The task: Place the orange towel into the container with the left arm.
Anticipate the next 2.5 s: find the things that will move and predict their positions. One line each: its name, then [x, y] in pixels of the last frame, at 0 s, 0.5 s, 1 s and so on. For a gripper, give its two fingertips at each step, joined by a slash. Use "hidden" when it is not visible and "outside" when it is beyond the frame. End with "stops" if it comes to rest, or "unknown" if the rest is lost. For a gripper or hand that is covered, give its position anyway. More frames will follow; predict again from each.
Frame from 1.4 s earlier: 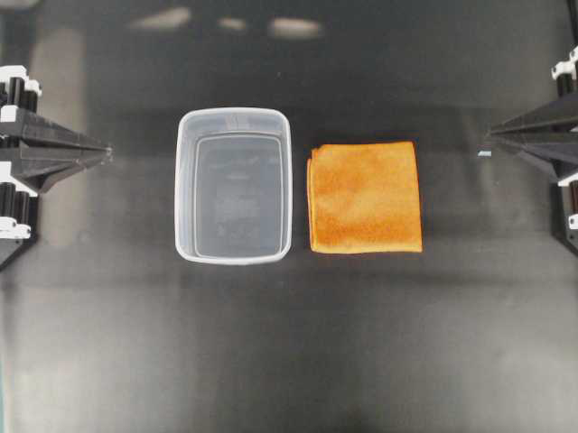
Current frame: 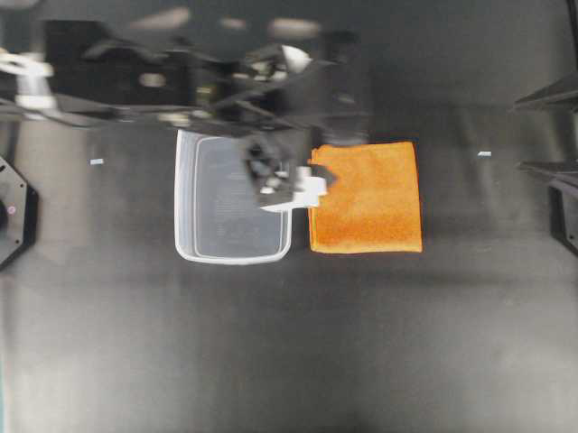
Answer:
orange towel: [365, 198] [365, 198] [365, 197] [376, 192] [320, 180] [264, 168]
robot's left gripper: [333, 112]/[337, 183] [366, 156]/[361, 214] [364, 170]/[360, 217] [378, 184]/[377, 192] [280, 143]/[279, 154] [229, 151]/[228, 160]
robot's right gripper: [530, 173]/[520, 97] [541, 170]/[530, 93] [540, 169]/[530, 93] [541, 169]/[530, 92] [545, 166]/[534, 88] [547, 165]/[535, 87]

